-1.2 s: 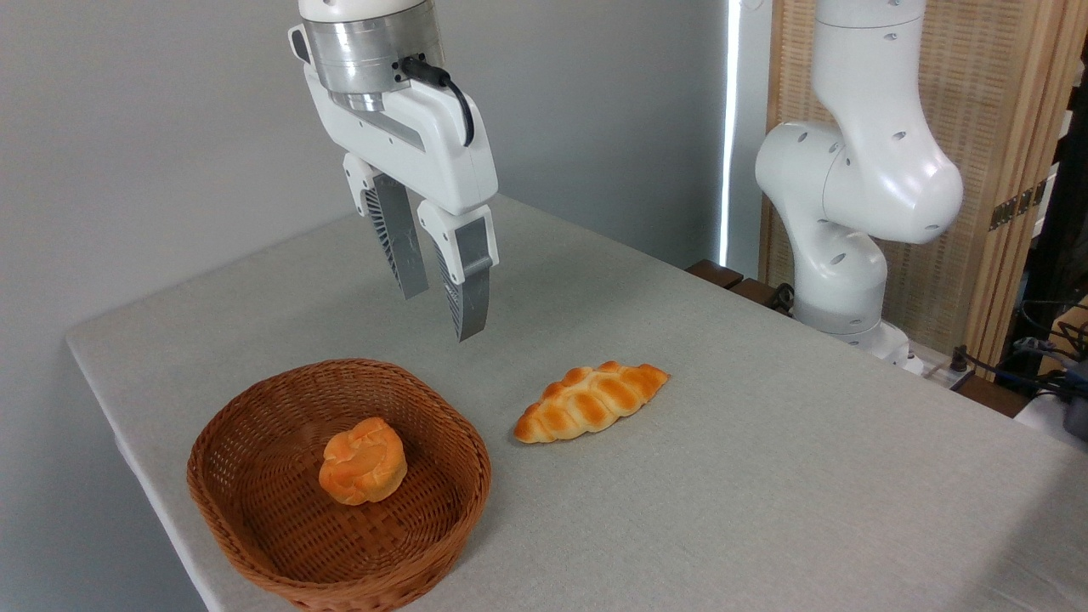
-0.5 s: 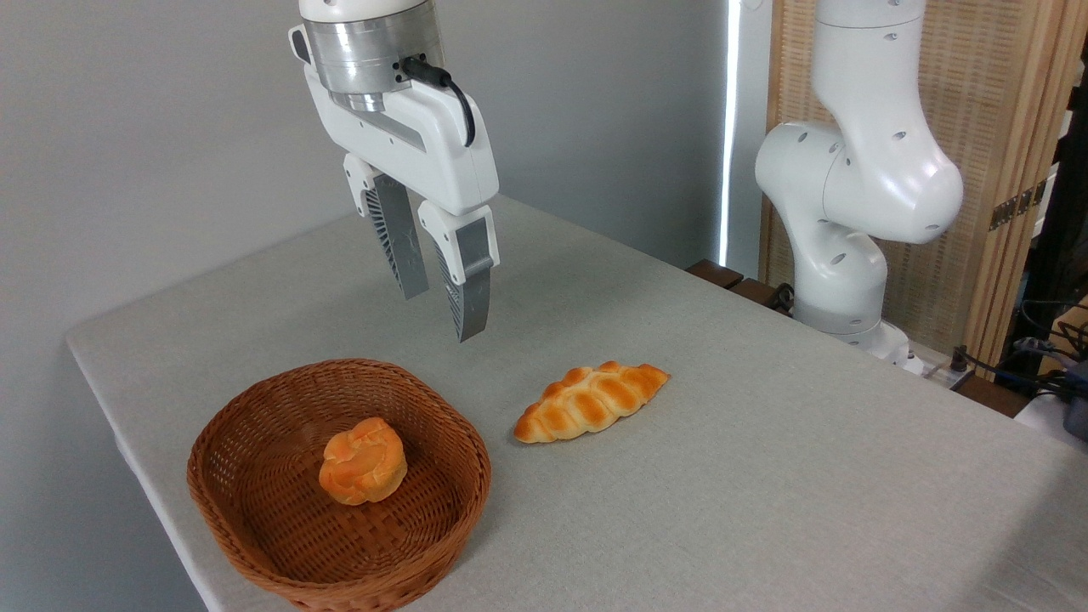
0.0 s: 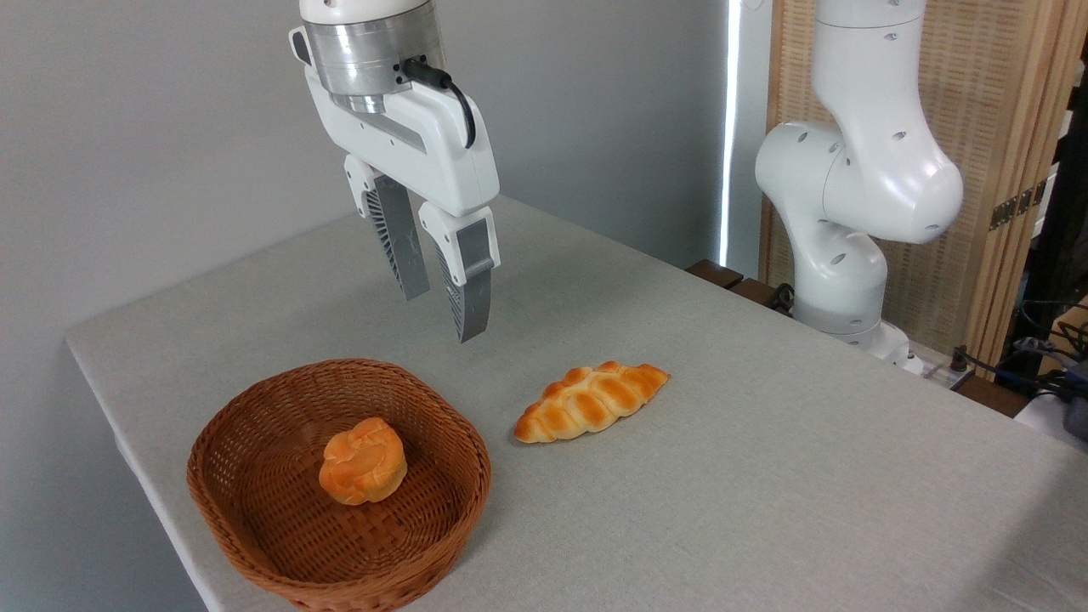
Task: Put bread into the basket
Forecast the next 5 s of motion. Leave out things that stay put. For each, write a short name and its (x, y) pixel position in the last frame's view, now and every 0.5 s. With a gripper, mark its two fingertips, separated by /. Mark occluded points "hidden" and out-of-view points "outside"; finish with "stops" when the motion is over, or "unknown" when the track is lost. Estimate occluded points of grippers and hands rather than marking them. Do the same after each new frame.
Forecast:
robot gripper: (416, 297)/(473, 338) (469, 300)/(525, 340) (532, 311)/(588, 349) (570, 331)/(625, 371) (590, 360)/(642, 399) (589, 370)/(639, 407) (581, 370)/(629, 409) (571, 369)/(619, 410) (574, 375)/(621, 413) (575, 380)/(622, 416) (579, 382)/(618, 411)

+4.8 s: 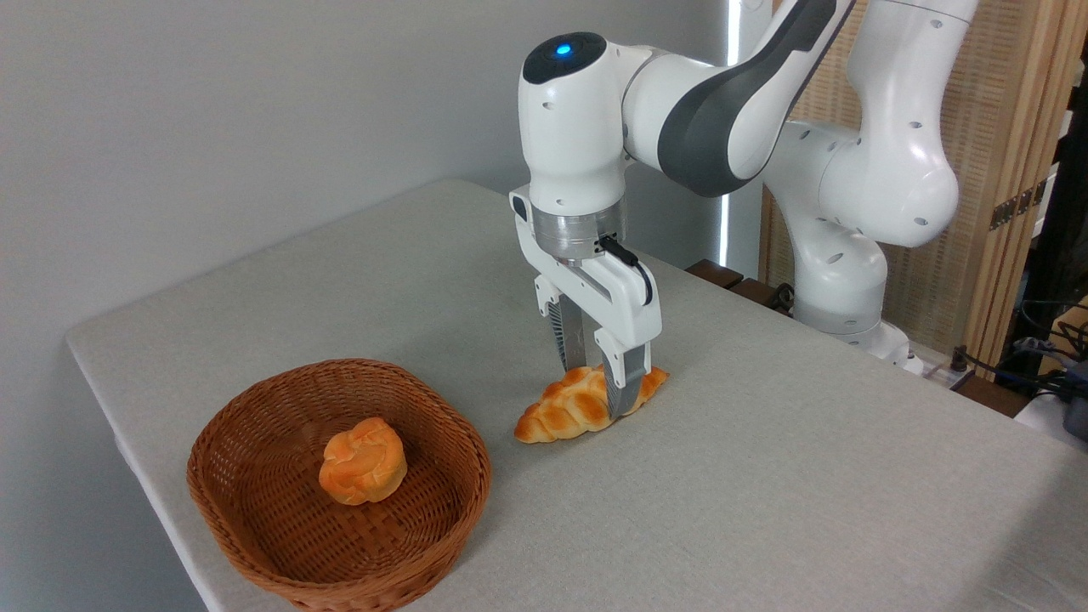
long braided bread: (590, 401) (590, 401) (588, 401) (581, 396) (551, 369) (497, 354) (423, 389) (362, 443) (360, 452) (364, 461) (381, 498)
robot gripper: (576, 381)/(620, 415) (582, 385)/(615, 408) (583, 386)/(612, 406) (576, 378)/(606, 399) (550, 349)/(579, 371) (500, 333)/(528, 357) (430, 366)/(457, 394) (370, 416)/(397, 448) (365, 423)/(396, 460) (361, 419)/(400, 467) (353, 411)/(395, 467)

